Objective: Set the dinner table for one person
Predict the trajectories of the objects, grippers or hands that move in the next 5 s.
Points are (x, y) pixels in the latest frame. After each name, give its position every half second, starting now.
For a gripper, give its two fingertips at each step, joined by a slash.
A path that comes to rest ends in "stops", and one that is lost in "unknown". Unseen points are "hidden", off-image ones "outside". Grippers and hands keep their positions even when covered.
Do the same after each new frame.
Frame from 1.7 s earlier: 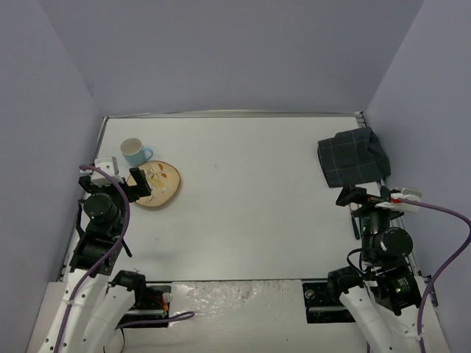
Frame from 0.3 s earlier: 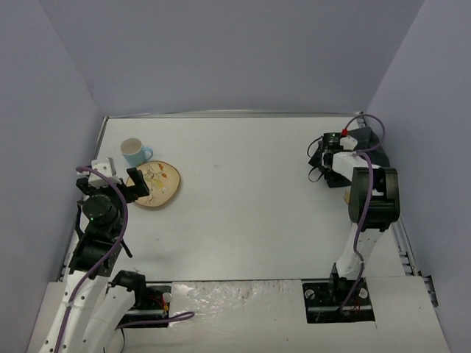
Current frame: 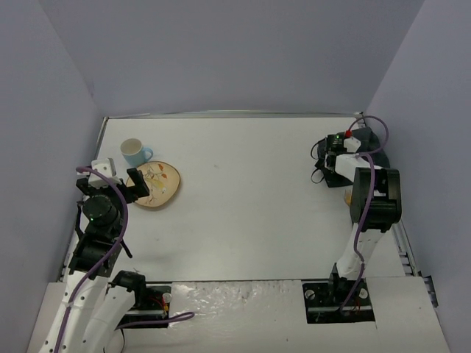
dark checked cloth placemat: (352, 157) (315, 164) (278, 171) (258, 185) (248, 193) (248, 193) (247, 193) (248, 200) (250, 209) (251, 215) (252, 215)
robot's left gripper: (107, 177)/(139, 170) (106, 177)/(138, 170) (112, 177)/(144, 171) (140, 170)/(169, 168) (204, 133)/(228, 136) (243, 145)/(263, 152) (247, 150)/(262, 156) (241, 161)/(242, 161) (203, 173)/(220, 171) (221, 135)/(239, 141) (231, 150)/(244, 159)
robot's right gripper: (323, 169)/(336, 177) (296, 167)/(297, 168) (235, 200)/(236, 199) (222, 228)/(233, 219) (283, 184)/(301, 185) (282, 188)/(298, 190) (282, 183)/(294, 185) (294, 192)/(295, 192) (302, 201)/(303, 201) (301, 201)/(302, 201) (299, 198)/(300, 198)

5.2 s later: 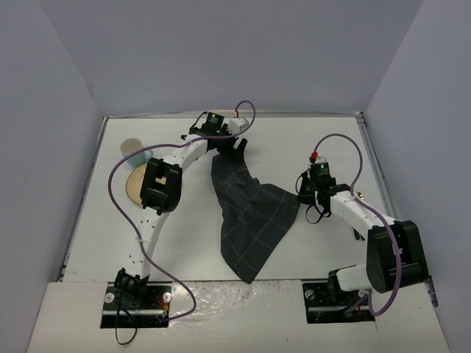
dark checked cloth placemat: (252, 215) (252, 215) (256, 207) (264, 160) (236, 158) (238, 187) (248, 200) (250, 188) (250, 182) stops
robot's left gripper: (233, 152)/(244, 161) (238, 156)/(241, 159) (232, 155)/(232, 156) (201, 101)/(202, 101) (156, 100)/(157, 100) (188, 102)/(189, 103) (214, 142)/(215, 142) (201, 142)/(203, 142) (192, 146)/(193, 145) (179, 141)/(198, 138) (193, 157)/(212, 154)
robot's right gripper: (299, 198)/(300, 198) (299, 197)/(300, 198) (300, 192)/(301, 193) (322, 151)/(323, 152) (335, 155)/(337, 155) (318, 162)/(319, 163) (324, 176)/(325, 177) (315, 151)/(316, 151) (304, 140)/(305, 140) (300, 131)/(311, 132) (302, 151)/(312, 156)

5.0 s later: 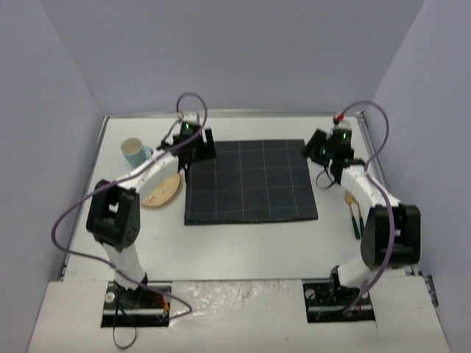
beige plate with bird pattern: (153, 184) (153, 184) (153, 184) (153, 184) (153, 184) (153, 184) (153, 184) (157, 182) (156, 188) (198, 172) (238, 166)
robot's left gripper: (193, 158)/(212, 154) (187, 202)/(199, 200) (186, 200)/(194, 198) (173, 183)/(198, 175) (135, 210)/(153, 191) (131, 214)/(138, 194) (135, 201)/(139, 188) (140, 195)/(140, 194) (136, 201)/(137, 200) (151, 173)/(152, 172) (218, 167)/(219, 166)
robot's right gripper: (302, 151)/(312, 156) (297, 192)/(306, 198) (299, 203)/(307, 210) (299, 176)/(317, 187) (287, 172)/(307, 177) (277, 181)/(296, 182) stops

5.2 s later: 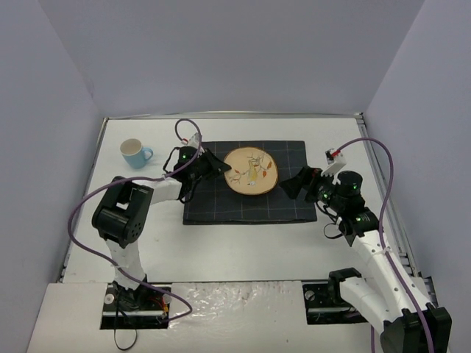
light blue mug: (135, 152) (135, 152) (135, 152) (135, 152) (135, 152) (135, 152) (135, 152) (135, 152) (149, 149) (182, 147) (205, 160)
robot's left gripper: (230, 166)/(231, 165) (235, 172)/(236, 171) (233, 172)/(234, 170) (223, 172)/(236, 161) (154, 137)/(177, 125) (114, 157)/(134, 146) (117, 155)/(125, 151) (122, 156)/(126, 154) (130, 152)/(131, 151) (181, 148)/(182, 148) (192, 155)/(194, 156)
robot's right gripper: (280, 182)/(300, 182) (282, 184)/(302, 184) (282, 184)/(303, 184) (284, 183)/(306, 184) (286, 185)/(308, 186) (285, 185)/(307, 186) (285, 185)/(307, 186) (284, 186)/(306, 186) (268, 189)/(291, 185) (227, 184)/(246, 167) (213, 174)/(227, 159)

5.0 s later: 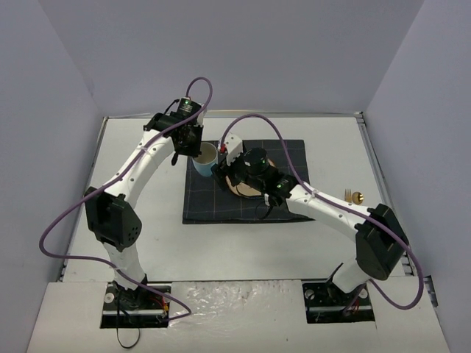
light blue mug: (205, 160) (205, 158) (205, 157) (228, 152) (251, 147) (287, 135) (299, 135) (297, 137) (296, 139) stops
robot's left gripper: (192, 155)/(194, 156) (193, 154)/(195, 155) (193, 153)/(195, 154) (190, 153)/(199, 154) (149, 148)/(178, 144) (147, 175)/(175, 173) stops
robot's right gripper: (213, 174)/(227, 159) (210, 171)/(220, 161) (211, 168)/(217, 162) (217, 172)/(219, 169) (251, 164)/(254, 162) (294, 141)/(296, 140) (303, 141)/(305, 139) (301, 142)/(304, 141) (299, 147)/(302, 146) (300, 140)/(320, 134) (329, 170)/(351, 179)

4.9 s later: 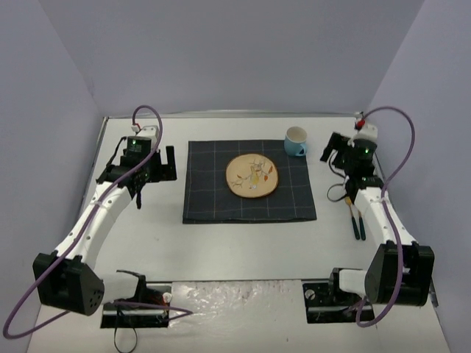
gold fork with dark green handle: (352, 214) (352, 214) (351, 215) (347, 214) (341, 212) (338, 209) (337, 209) (335, 207) (334, 198) (334, 192) (334, 192)
robot's right gripper: (326, 150)/(350, 157) (335, 193)/(356, 205) (334, 200)/(353, 212) (332, 197)/(344, 204) (335, 196)/(337, 198) (337, 190)/(340, 192) (331, 200)/(339, 204) (335, 203)/(337, 203) (336, 194)/(337, 194) (330, 187)/(340, 191) (328, 198)/(336, 202)

